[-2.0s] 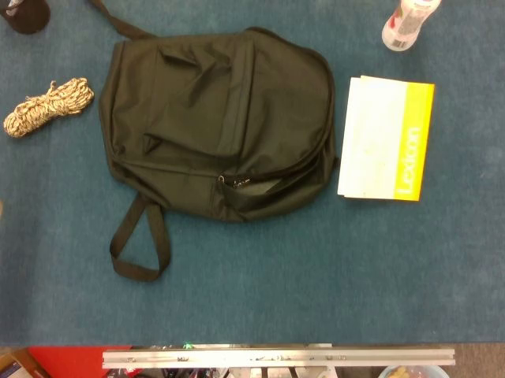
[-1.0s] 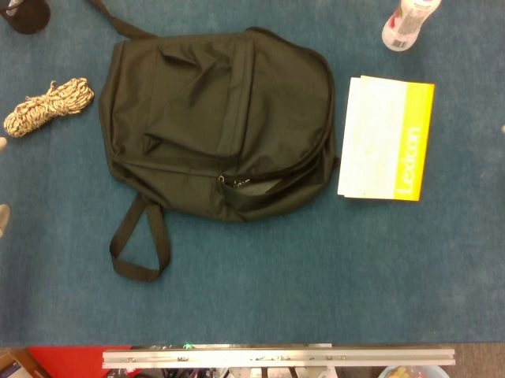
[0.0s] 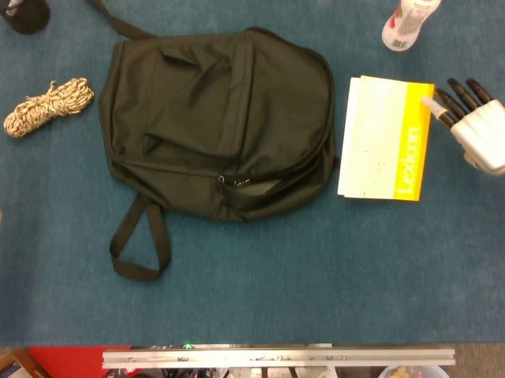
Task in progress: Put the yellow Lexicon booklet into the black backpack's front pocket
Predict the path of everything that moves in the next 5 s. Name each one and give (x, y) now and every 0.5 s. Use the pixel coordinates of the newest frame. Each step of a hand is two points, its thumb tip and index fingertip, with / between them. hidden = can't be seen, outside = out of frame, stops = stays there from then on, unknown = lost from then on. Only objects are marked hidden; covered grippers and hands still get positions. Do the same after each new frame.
yellow and white Lexicon booklet: (385, 139) (385, 139) (381, 139) (374, 140) (364, 139) (346, 136) (346, 135) (362, 106) (388, 80) (431, 73) (465, 74)
small yellow ball: hidden hidden hidden hidden hidden hidden hidden (380, 120) (440, 165) (487, 192) (503, 199)
left robot hand: outside outside (5, 217)/(6, 152) (10, 224)/(14, 158) (14, 225)/(19, 159) (10, 229)/(17, 163) (8, 229)/(15, 163) (3, 214)/(7, 148) (35, 198)/(51, 135) (113, 196)/(148, 142) (172, 198)/(213, 151)
right robot hand: (466, 156)/(425, 99) (443, 149)/(395, 101) (425, 149)/(374, 109) (413, 152)/(364, 117) (398, 152)/(352, 118) (381, 144)/(353, 124) (377, 134)/(357, 120) (384, 106)/(369, 92) (424, 87)/(411, 67) (480, 83)/(472, 60) (503, 83)/(503, 61)

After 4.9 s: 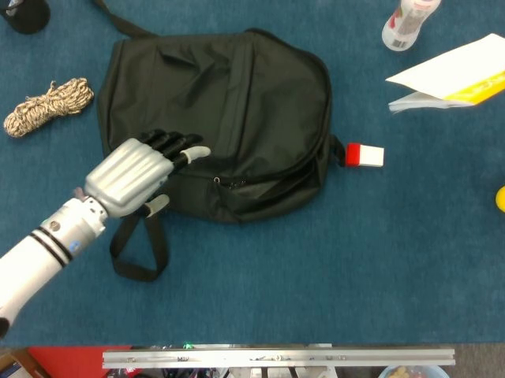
yellow and white Lexicon booklet: (463, 74) (474, 73) (486, 73) (494, 74) (496, 76) (500, 76) (500, 77) (497, 79) (495, 82) (491, 85) (492, 86)
left robot hand: (166, 198)/(208, 151) (196, 195)/(237, 148) (232, 191)/(274, 143) (258, 188)/(300, 138) (272, 183)/(311, 135) (276, 174)/(307, 129) (279, 160)/(299, 121) (280, 158)/(296, 129) (276, 149)/(289, 123) (276, 150)/(285, 129) (281, 164)/(297, 137)

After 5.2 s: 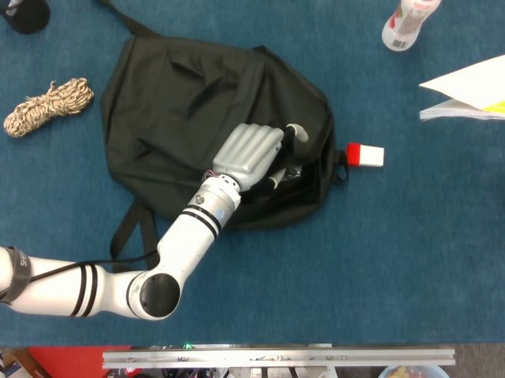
yellow and white Lexicon booklet: (493, 87) (495, 88) (488, 90) (434, 95) (381, 99) (342, 103) (316, 106) (291, 108) (281, 114) (278, 121) (282, 123)
black backpack: (219, 133) (219, 133) (219, 130) (221, 125) (222, 124) (226, 126) (233, 130) (232, 129) (230, 130) stops
left robot hand: (283, 171)/(305, 139) (282, 160)/(296, 141) (266, 119)/(275, 108) (249, 98)/(258, 89) (243, 98)/(252, 89) (249, 102)/(259, 93) (261, 105)/(271, 96) (261, 101)/(271, 91) stops
right robot hand: outside outside outside (458, 108)/(447, 87) (416, 109)/(404, 90) (364, 112)/(350, 93) (333, 120)/(318, 101) (301, 132)/(285, 117) (293, 139)/(277, 125) (294, 144)/(276, 129) (299, 143)/(281, 126)

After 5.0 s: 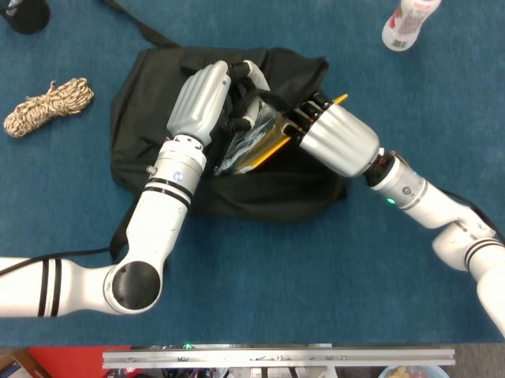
yellow and white Lexicon booklet: (282, 123) (291, 125) (286, 126) (269, 124) (258, 129) (261, 131) (264, 134) (274, 139) (283, 146) (285, 153) (284, 156)
black backpack: (228, 132) (229, 132) (229, 132) (227, 134) (222, 136) (222, 138) (226, 138) (228, 139) (229, 142) (230, 148) (230, 152)
left robot hand: (257, 100)/(267, 90) (257, 101)/(267, 91) (258, 103)/(269, 93) (259, 105)/(270, 95) (258, 104)/(269, 94) (262, 107)/(274, 96) (264, 109)/(276, 97) (258, 107)/(271, 95) (259, 120)/(274, 101) (271, 163)/(292, 123) (269, 187)/(293, 130)
right robot hand: (299, 143)/(281, 126) (311, 143)/(293, 123) (307, 144)/(289, 123) (294, 150)/(274, 125) (289, 158)/(267, 134) (294, 157)/(271, 135) (298, 152)/(277, 127) (310, 151)/(287, 122) (347, 152)/(316, 117) (412, 146)/(380, 99) (462, 133)/(444, 76)

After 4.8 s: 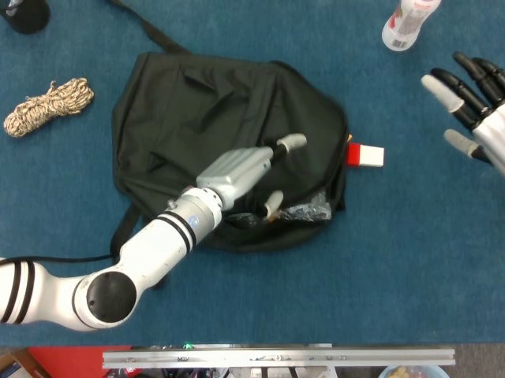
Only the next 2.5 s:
left robot hand: (279, 194)/(304, 139) (254, 177)/(276, 117) (203, 160)/(223, 100) (112, 155)/(125, 101) (45, 169)/(50, 118) (29, 183)/(33, 132)
right robot hand: (447, 135)/(425, 80) (483, 129)/(473, 71) (503, 126)/(502, 66) outside outside outside

